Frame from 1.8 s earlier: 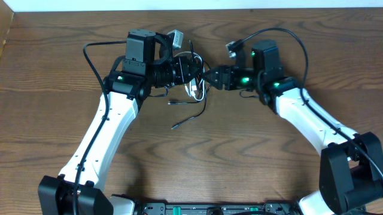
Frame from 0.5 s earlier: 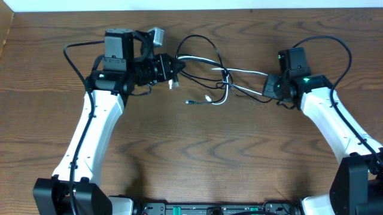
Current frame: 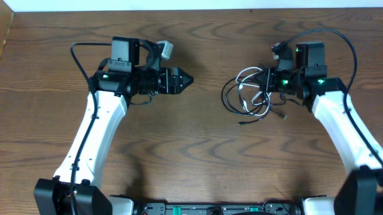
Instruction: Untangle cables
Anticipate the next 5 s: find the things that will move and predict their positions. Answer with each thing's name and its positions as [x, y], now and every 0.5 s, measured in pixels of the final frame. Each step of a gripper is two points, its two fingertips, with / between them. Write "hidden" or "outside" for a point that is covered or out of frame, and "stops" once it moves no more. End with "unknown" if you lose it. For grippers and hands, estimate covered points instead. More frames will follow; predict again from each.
white cable: [253, 93] [232, 88] [241, 81] [251, 76] [262, 81] [268, 84] [268, 84] [263, 86] [259, 87] [255, 87] [253, 88]
black cable with dark plugs: [251, 103] [226, 94] [238, 87] [249, 82] [263, 88] [267, 94] [265, 95] [259, 99] [255, 94] [252, 89] [248, 90]
black cable with silver plug: [249, 99] [226, 100] [236, 95] [247, 92] [262, 99] [264, 102] [262, 103] [255, 106] [236, 99] [224, 91] [223, 90]
robot's left gripper: [178, 78]/[193, 80] [196, 64]/[213, 70] [202, 56]/[221, 66] [214, 75]/[228, 81] [246, 100]/[257, 99] [263, 94]/[276, 91] [270, 89]/[281, 86] [270, 96]/[275, 95] [246, 94]/[247, 94] [228, 70]/[229, 70] [232, 83]/[238, 86]
robot's right gripper: [253, 75]/[253, 75] [249, 63]/[249, 63] [250, 48]/[250, 48] [260, 45]/[260, 45] [267, 44]/[267, 44] [270, 44]/[270, 44] [269, 46]/[269, 46] [265, 46]/[265, 46] [308, 59]/[308, 59] [306, 74]/[306, 74] [278, 71]/[295, 78]

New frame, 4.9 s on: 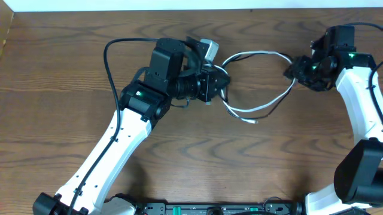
white cable: [251, 87] [257, 95] [263, 104] [266, 107] [266, 107] [266, 107] [265, 106] [250, 91] [233, 68] [226, 60] [223, 60]
black cable with dark plugs: [248, 88] [248, 98] [247, 108] [247, 112] [247, 112] [247, 112] [245, 113] [232, 113] [223, 113] [221, 114] [218, 116]
black cable with silver plug: [220, 88] [233, 97] [246, 106] [251, 109] [251, 109] [251, 109] [250, 110] [237, 109] [229, 108] [226, 108] [223, 109]
robot's left gripper: [229, 79]/[232, 81] [239, 88]/[241, 91] [231, 85]/[243, 90] [244, 98]/[256, 105] [237, 94]/[250, 101] [237, 95]/[248, 100] [246, 102]/[247, 103] [251, 52]/[252, 53] [229, 22]/[230, 23] [200, 8]/[201, 8] [202, 14]/[203, 14]
robot's right gripper: [284, 72]/[299, 79] [263, 70]/[281, 75] [271, 75]/[290, 80] [278, 75]/[298, 82] [278, 75]/[298, 82] [278, 75]/[298, 82] [278, 76]/[298, 83] [267, 75]/[286, 80] [256, 72]/[271, 74] [236, 85]/[252, 82] [225, 79]/[225, 79]

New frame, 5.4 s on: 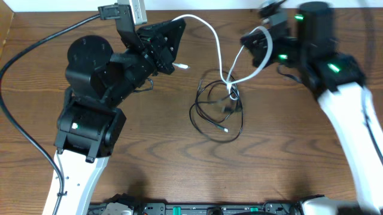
white cable: [230, 54] [249, 46] [257, 45] [282, 59] [311, 73] [349, 47] [368, 42] [362, 55] [355, 60] [354, 65] [357, 66]
black cable with dark plugs: [217, 112] [234, 99] [239, 99] stops
black cable with silver plug: [219, 105] [236, 90] [245, 95] stops
robot's left gripper: [181, 22]/[183, 22] [181, 31]/[183, 31] [181, 34]/[185, 34] [176, 42]/[193, 43] [178, 44]/[195, 45] [179, 44]/[195, 45] [178, 53]/[194, 53] stops
robot's right gripper: [245, 38]/[245, 38] [269, 25]/[269, 25] [277, 0]/[277, 0] [273, 25]/[273, 25] [320, 36]/[320, 36] [381, 9]/[381, 9] outside [380, 31]/outside [366, 79]/outside [371, 86]/outside [366, 66]/outside

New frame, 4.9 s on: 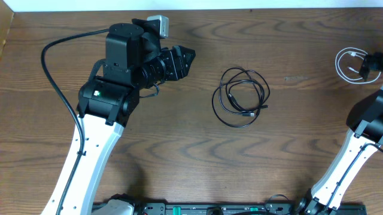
black cable with dark plugs: [239, 99] [239, 99] [239, 99] [239, 99] [239, 99] [239, 99] [239, 99] [238, 97] [231, 90] [219, 82] [209, 53]
black cable with silver plug: [246, 96] [246, 96] [246, 96] [246, 96] [246, 96] [246, 96] [246, 96] [245, 95] [239, 95] [225, 96] [218, 97]
robot's left gripper: [178, 53]/[194, 53] [178, 53]/[194, 53] [180, 54]/[196, 54] [180, 54]/[196, 54] [181, 55]/[197, 54] [203, 66]/[220, 71] [223, 74]/[235, 79] [227, 83]/[227, 84] [226, 65]/[227, 65] [225, 41]/[226, 41] outside
robot's right gripper: [369, 78]/outside [350, 61]/[365, 68] [338, 61]/[351, 65] [343, 41]/[356, 48] [334, 31]/[345, 41] [334, 26]/[353, 37] [305, 46]/[324, 54] [303, 52]/[323, 60] [302, 53]/[322, 61] [287, 54]/[307, 60] [254, 49]/[268, 50]

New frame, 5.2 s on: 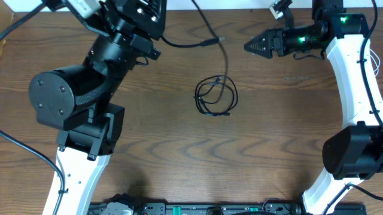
black cable with dark plugs: [205, 48] [200, 47] [202, 49] [233, 51] [323, 41] [337, 73] hidden [368, 91] [364, 79] [361, 72] [361, 72]
black cable with silver plug: [216, 97] [216, 98] [216, 98] [217, 97] [246, 87] stops
robot's left gripper: outside outside outside [175, 13]/[184, 14] [178, 34]/[197, 34] [179, 38]/[198, 39] [179, 39]/[198, 40] [179, 41]/[197, 42] [179, 42]/[198, 43] [180, 50]/[198, 51] [160, 56]/[179, 55]
robot's right gripper: [246, 46]/[256, 43] [229, 50]/[228, 37] [188, 54]/[188, 54] outside outside outside outside outside outside [304, 38]/[325, 47] [258, 77]/[282, 83]

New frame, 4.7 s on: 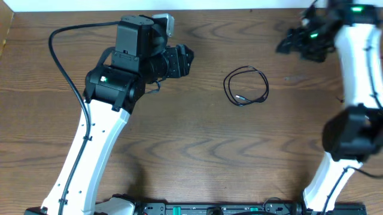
black cable with silver plug: [246, 87] [246, 87] [246, 87] [244, 87] [239, 89] [245, 86] [278, 79] [334, 79] [346, 84] stops
robot's left gripper: [173, 54]/[192, 54] [159, 56]/[177, 55] [159, 56]/[177, 55] [159, 56]/[177, 55] [159, 56]/[177, 55] [159, 56]/[177, 55] [159, 56]/[177, 55] [159, 54]/[178, 53] [162, 53]/[181, 52] [156, 58]/[187, 57] [156, 58]/[187, 57]
robot's right gripper: [276, 53]/[297, 59] [255, 82]/[273, 88] [246, 98]/[261, 110] [247, 98]/[261, 107] [259, 96]/[259, 96] [257, 76]/[257, 76] [370, 14]/[370, 14] outside outside [323, 45]/[350, 58] [296, 76]/[327, 81]

